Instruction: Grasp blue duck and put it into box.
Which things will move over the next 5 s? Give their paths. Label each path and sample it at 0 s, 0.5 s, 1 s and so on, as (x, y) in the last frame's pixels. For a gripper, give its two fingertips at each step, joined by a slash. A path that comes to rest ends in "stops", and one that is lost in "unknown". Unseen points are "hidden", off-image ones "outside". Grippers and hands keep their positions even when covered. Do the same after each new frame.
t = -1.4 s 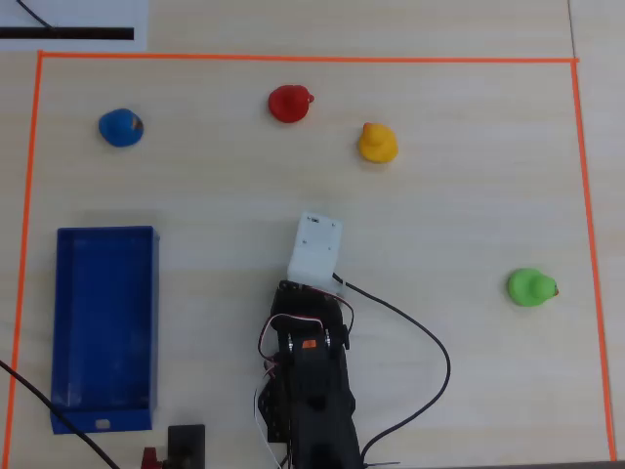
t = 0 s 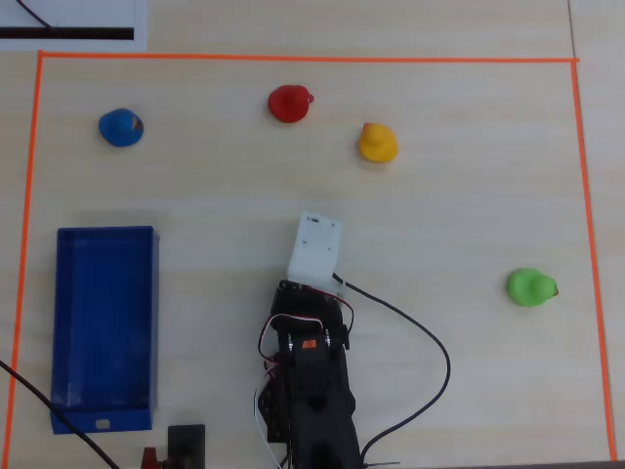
gripper: (301, 289)/(297, 288) (301, 289)/(297, 288) (301, 289)/(299, 289) (295, 232)/(257, 221) (214, 151)/(153, 134) (172, 127)/(115, 106) (149, 134)/(93, 113) (151, 133)/(99, 114) (147, 124)/(139, 120) (153, 121)/(146, 117) (115, 261)/(108, 260)

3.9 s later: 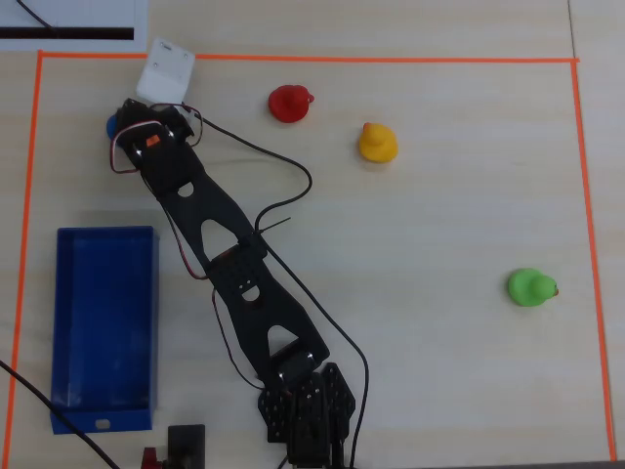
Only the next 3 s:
blue rubber duck: (127, 128) hidden hidden hidden (116, 319) stops
gripper: (147, 123)/(133, 118) (152, 126)/(146, 122) (117, 230)/(110, 229) (125, 303)/(108, 302) (171, 226)/(134, 218) (273, 208)/(273, 208) (292, 266)/(292, 266)

